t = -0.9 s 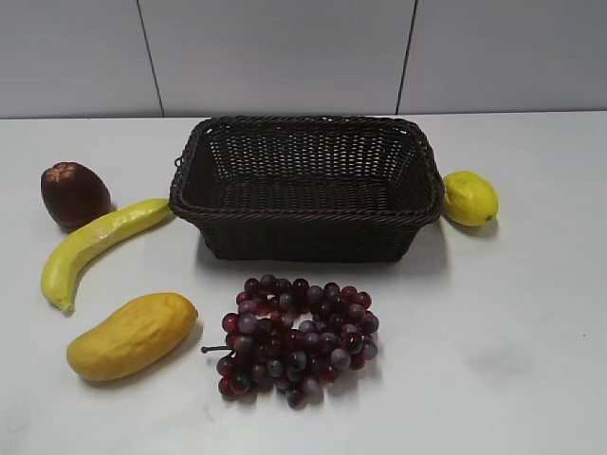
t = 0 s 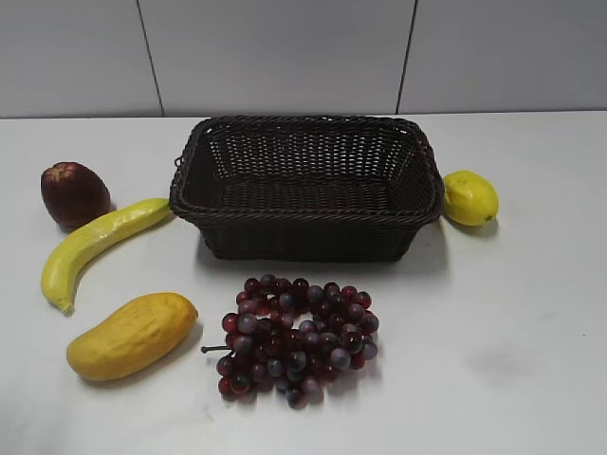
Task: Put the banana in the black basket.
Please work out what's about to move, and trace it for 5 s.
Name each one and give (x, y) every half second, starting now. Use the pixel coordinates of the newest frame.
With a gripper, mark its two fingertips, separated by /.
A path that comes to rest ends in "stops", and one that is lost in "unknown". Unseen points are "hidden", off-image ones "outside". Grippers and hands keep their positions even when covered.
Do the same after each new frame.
yellow banana: (97, 243) (97, 243) (97, 243) (97, 243) (97, 243) (98, 228) (107, 154) (115, 81) (169, 83) (249, 128) (306, 162)
robot's left gripper: outside outside (29, 129)/(70, 155) (85, 190)/(115, 216) (107, 201)/(137, 229) (118, 220)/(146, 248) (117, 226)/(136, 244) (101, 89)/(121, 116) outside/(302, 32) (338, 122)/(337, 155) (334, 134)/(333, 177)

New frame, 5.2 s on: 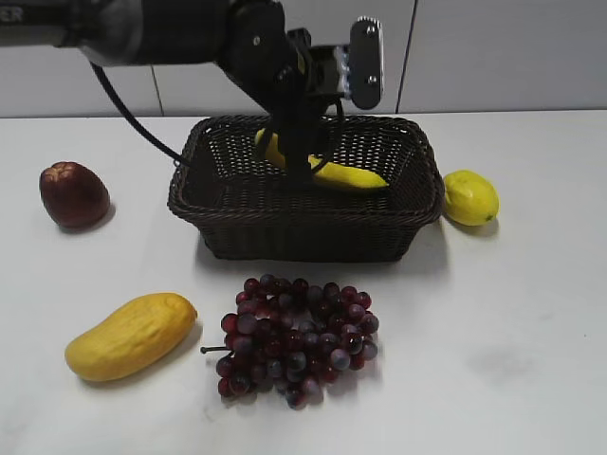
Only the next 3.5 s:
yellow banana: (316, 168) (315, 182) (314, 193) stops
robot's left gripper: (334, 105)/(334, 158) (173, 41)/(205, 74) (19, 94)/(67, 105) outside outside outside stops

